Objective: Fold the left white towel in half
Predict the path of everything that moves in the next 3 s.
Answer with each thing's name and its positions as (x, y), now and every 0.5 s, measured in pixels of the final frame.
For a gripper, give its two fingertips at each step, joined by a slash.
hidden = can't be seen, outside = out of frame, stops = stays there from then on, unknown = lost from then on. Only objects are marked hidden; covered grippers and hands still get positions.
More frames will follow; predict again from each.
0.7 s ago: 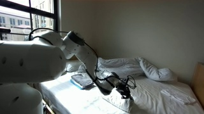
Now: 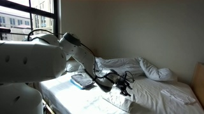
gripper: (131, 90)/(130, 96) (131, 81)/(129, 89) (125, 78)/(125, 86) (124, 73)/(123, 81) (132, 76)/(133, 85) (117, 89)/(114, 98) (95, 93)/(89, 101)

